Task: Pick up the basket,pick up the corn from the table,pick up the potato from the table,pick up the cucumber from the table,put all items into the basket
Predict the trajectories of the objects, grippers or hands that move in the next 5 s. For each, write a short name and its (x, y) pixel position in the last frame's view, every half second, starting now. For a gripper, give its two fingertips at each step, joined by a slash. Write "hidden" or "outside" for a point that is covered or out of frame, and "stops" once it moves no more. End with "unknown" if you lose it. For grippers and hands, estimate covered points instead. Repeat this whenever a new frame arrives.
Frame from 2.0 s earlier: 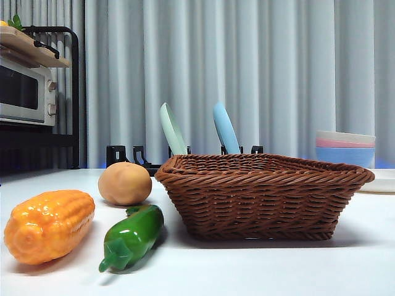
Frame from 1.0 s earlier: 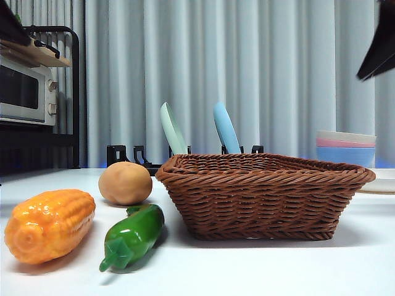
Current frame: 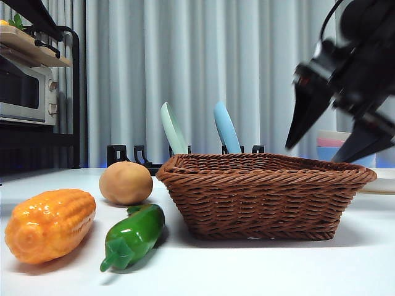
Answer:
brown wicker basket: (265, 196) (283, 188) (321, 93) (321, 91) (321, 91) (245, 129) (223, 118) (242, 114) (261, 114) stops
tan potato: (125, 183) (125, 183) (125, 183) (123, 183) (122, 162) (162, 1) (190, 64) (217, 89) (255, 93) (287, 97) (286, 96)
orange-yellow corn cob: (51, 226) (51, 226) (51, 226) (51, 226) (51, 226) (51, 226) (51, 226) (51, 226) (51, 226) (50, 226) (42, 224)
left gripper: (62, 41)/(6, 69) (67, 45)/(15, 77) (123, 132)/(67, 162) (156, 178)/(100, 198) (153, 162)/(102, 168) (183, 1)/(142, 4) (217, 54)/(165, 65) outside (38, 41)/(0, 40) (100, 193)/(13, 199) (93, 232)/(34, 225)
right gripper: (287, 149)/(330, 165) (299, 166)/(310, 168) (349, 70)/(358, 76) (349, 68)/(359, 73) (349, 68)/(359, 73) (273, 102)/(284, 106) (260, 92)/(270, 97) (278, 92)/(288, 97) (294, 94)/(304, 99) stops

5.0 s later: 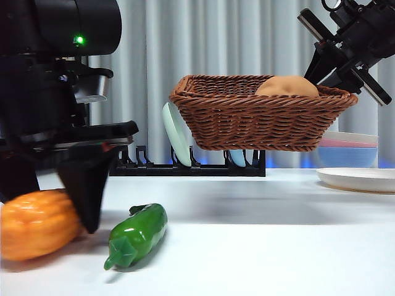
brown wicker basket: (264, 112) (251, 117) (220, 121) (223, 121) (253, 115) (259, 104) (262, 101) (262, 102) (229, 105) (198, 109) (217, 137)
tan potato: (286, 96) (276, 99) (251, 96) (254, 97) (278, 99) (281, 90) (285, 87) (285, 87) (258, 84) (233, 82) (248, 112)
orange-yellow corn cob: (42, 224) hidden (183, 76) (184, 109) (222, 111) (230, 101) (234, 98) (233, 98) (197, 96) (162, 96) (182, 127)
green cucumber: (135, 236) (135, 236) (135, 236) (135, 236) (135, 236) (135, 236) (133, 235) (94, 210) hidden hidden hidden
left gripper: (93, 232)/(34, 225) outside (216, 72)/(168, 76) (224, 47)/(167, 76) outside (184, 156)/(98, 168) (184, 219)/(130, 224) (138, 208)/(111, 207) outside (190, 86)/(166, 90) (220, 43)/(167, 62)
right gripper: (296, 93)/(305, 98) (285, 95)/(295, 100) (260, 91)/(270, 96) (263, 92)/(272, 97) (286, 95)/(296, 100) (291, 87)/(301, 92) (294, 84)/(304, 89) (294, 84)/(304, 89) (267, 80)/(277, 85) (243, 76)/(253, 81) (254, 103)/(272, 109)

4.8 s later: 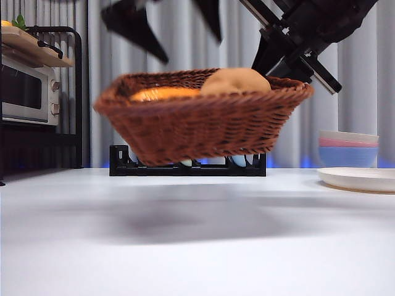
brown wicker basket: (203, 117) (235, 161) (260, 196) stops
tan potato: (236, 91) (262, 137) (283, 173) stops
orange-yellow corn cob: (168, 108) (200, 151) (226, 186) stops
right gripper: (246, 85)/(256, 90) (264, 125)/(291, 132) (282, 133)/(321, 145) outside outside outside outside outside outside outside outside

